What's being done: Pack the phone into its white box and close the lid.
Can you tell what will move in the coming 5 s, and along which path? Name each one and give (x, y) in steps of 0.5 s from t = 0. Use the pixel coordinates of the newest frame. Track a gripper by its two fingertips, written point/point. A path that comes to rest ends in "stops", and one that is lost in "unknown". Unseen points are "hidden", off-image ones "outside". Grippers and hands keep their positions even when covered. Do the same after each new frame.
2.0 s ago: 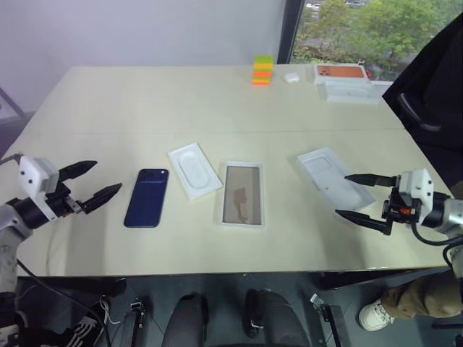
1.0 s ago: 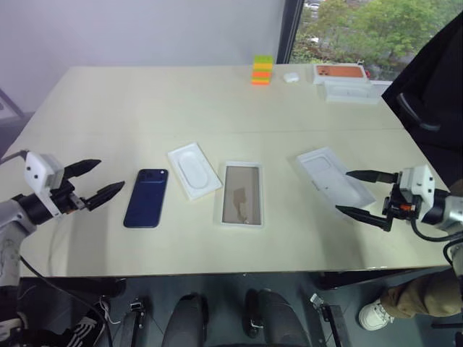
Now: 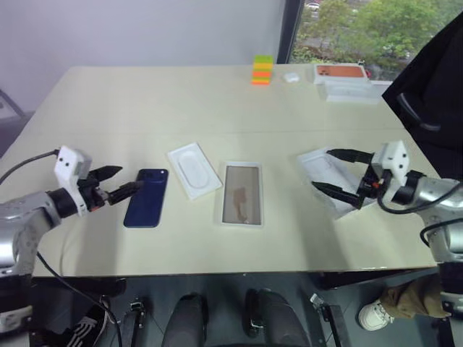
white molded insert tray: (195, 171) (195, 171) (195, 171) (195, 171) (195, 171) (198, 170) (202, 169) (204, 168) (200, 167) (223, 170) (232, 175)
left gripper: (123, 168)/(144, 183) (150, 174)/(172, 181) (190, 165)/(195, 163) (192, 172)/(199, 167) (193, 176)/(201, 168) (196, 176)/(203, 169) (196, 179)/(200, 177) (194, 180)/(197, 181) (189, 178)/(191, 176) (209, 180)/(212, 177) (218, 184)/(221, 181)
right gripper: (326, 152)/(311, 182) (305, 142)/(291, 176) (298, 146)/(285, 179) (297, 145)/(284, 178) (298, 144)/(284, 176) (298, 144)/(284, 176) (297, 143)/(283, 176) (297, 145)/(284, 178) (302, 160)/(294, 192) (299, 168)/(292, 200) (300, 167)/(292, 200)

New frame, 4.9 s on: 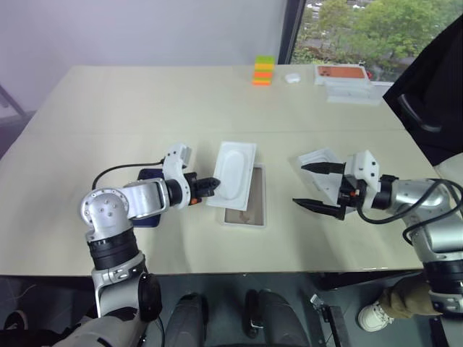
white molded insert tray: (232, 175) (232, 175) (237, 183) (241, 192) stops
left gripper: (218, 184)/(221, 181) (218, 184)/(221, 181) (222, 191)/(225, 189) (226, 198)/(231, 195) (226, 187)/(231, 184) (163, 157)/(179, 166) (166, 160)/(182, 170) (169, 163)/(185, 174) (168, 167)/(184, 180) (163, 172)/(180, 188) (159, 178)/(176, 196)
right gripper: (300, 167)/(292, 200) (300, 167)/(292, 200) (299, 167)/(291, 199) (299, 167)/(289, 198) (296, 164)/(285, 195) (247, 170)/(245, 176) (247, 164)/(240, 180) (247, 157)/(235, 184) (242, 178)/(235, 206) (241, 193)/(237, 219) (239, 208)/(239, 232)

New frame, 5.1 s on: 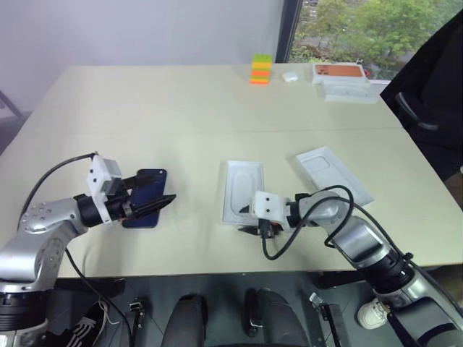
white molded insert tray: (244, 193) (244, 185) (252, 181) (250, 176) (252, 175) (250, 181) stops
white box base with brown interior: (245, 194) (244, 187) (252, 185) (251, 184) (252, 181) (250, 183) stops
left gripper: (160, 177)/(176, 195) (160, 176)/(178, 194) (161, 176)/(178, 194) (158, 172)/(174, 190) (158, 172)/(174, 190) (159, 174)/(176, 191) (159, 174)/(176, 191) (159, 174)/(176, 190) (155, 172)/(171, 187) (137, 168)/(150, 179) (116, 191)/(121, 187)
right gripper: (239, 211)/(237, 229) (240, 208)/(239, 217) (247, 200)/(250, 234) (246, 192)/(248, 226) (247, 192)/(250, 225) (245, 188)/(253, 218) (245, 187)/(248, 200) (244, 190)/(244, 192) (241, 184)/(241, 186) (228, 163)/(228, 166) (189, 181)/(189, 183)

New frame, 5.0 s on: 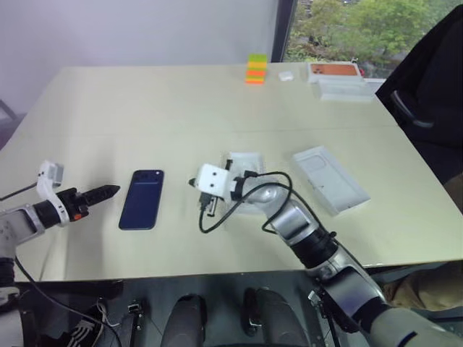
dark blue phone: (142, 200) (148, 200) (164, 204) (170, 205) (171, 205) (170, 205) (175, 207) (172, 198) (177, 184) (223, 170) (242, 168)
left gripper: (116, 191)/(121, 187) (132, 196)/(139, 189) (147, 202)/(153, 197) (157, 204)/(162, 199) (169, 209)/(175, 205) (176, 210)/(179, 207) (181, 215)/(184, 213) (180, 208)/(183, 205) (184, 194)/(188, 192) (229, 182)/(233, 179) (246, 180)/(249, 177)
right gripper: (189, 181)/(189, 183) (190, 193)/(190, 195) (188, 197)/(188, 199) (185, 200)/(185, 202) (186, 201)/(186, 203) (185, 201)/(185, 203) (194, 199)/(194, 201) (215, 185)/(215, 187) (256, 163)/(254, 170) (295, 163)/(286, 191) (297, 164)/(287, 192)

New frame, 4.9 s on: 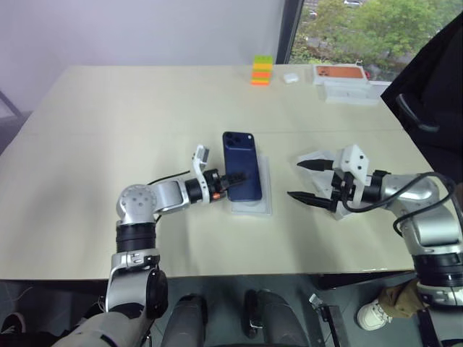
white molded insert tray: (252, 183) (252, 183) (252, 183) (252, 183) (252, 183) (252, 183) (252, 183) (252, 183) (260, 187) (262, 189) (261, 191)
white box base with brown interior: (252, 184) (252, 184) (252, 184) (252, 184) (252, 184) (252, 184) (252, 184) (252, 184) (261, 188) stops
dark blue phone: (242, 166) (246, 174) (248, 178) (252, 181) (252, 182) (252, 183) (252, 183) (252, 183) (260, 186) stops
left gripper: (245, 179)/(248, 176) (251, 183)/(255, 181) (256, 185)/(263, 180) (248, 185)/(257, 179) (238, 185)/(245, 181) (223, 175)/(232, 175) (220, 171)/(224, 172) (219, 182)/(221, 184) (238, 196)/(240, 198) (244, 205)/(246, 207) (244, 213)/(247, 215)
right gripper: (297, 164)/(287, 192) (298, 165)/(288, 193) (296, 165)/(286, 193) (292, 164)/(282, 193) (288, 161)/(279, 190) (279, 156)/(270, 184) (269, 164)/(266, 172) (271, 177)/(271, 180) (281, 189)/(281, 191) (284, 198)/(284, 200) (286, 207)/(286, 209)

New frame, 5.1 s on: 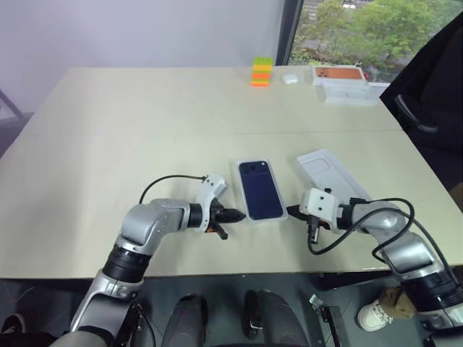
white box lid: (335, 181) (335, 181) (335, 181) (335, 181) (335, 181) (335, 181) (335, 181) (335, 181) (334, 181) (326, 172) (295, 138)
left gripper: (245, 215)/(247, 216) (243, 222)/(245, 223) (239, 218)/(242, 220) (226, 194)/(236, 203) (217, 186)/(228, 199) (207, 177)/(219, 194) (198, 173)/(208, 201) (201, 172)/(210, 202) (202, 172)/(212, 203) (199, 170)/(210, 199) (189, 163)/(202, 189)
right gripper: (287, 208)/(287, 210) (286, 214)/(286, 216) (282, 210)/(282, 212) (292, 179)/(285, 194) (311, 183)/(294, 198) (329, 188)/(303, 202) (332, 184)/(301, 198) (333, 182)/(302, 193) (325, 185)/(311, 188) (313, 178)/(309, 179) (282, 142)/(279, 142)

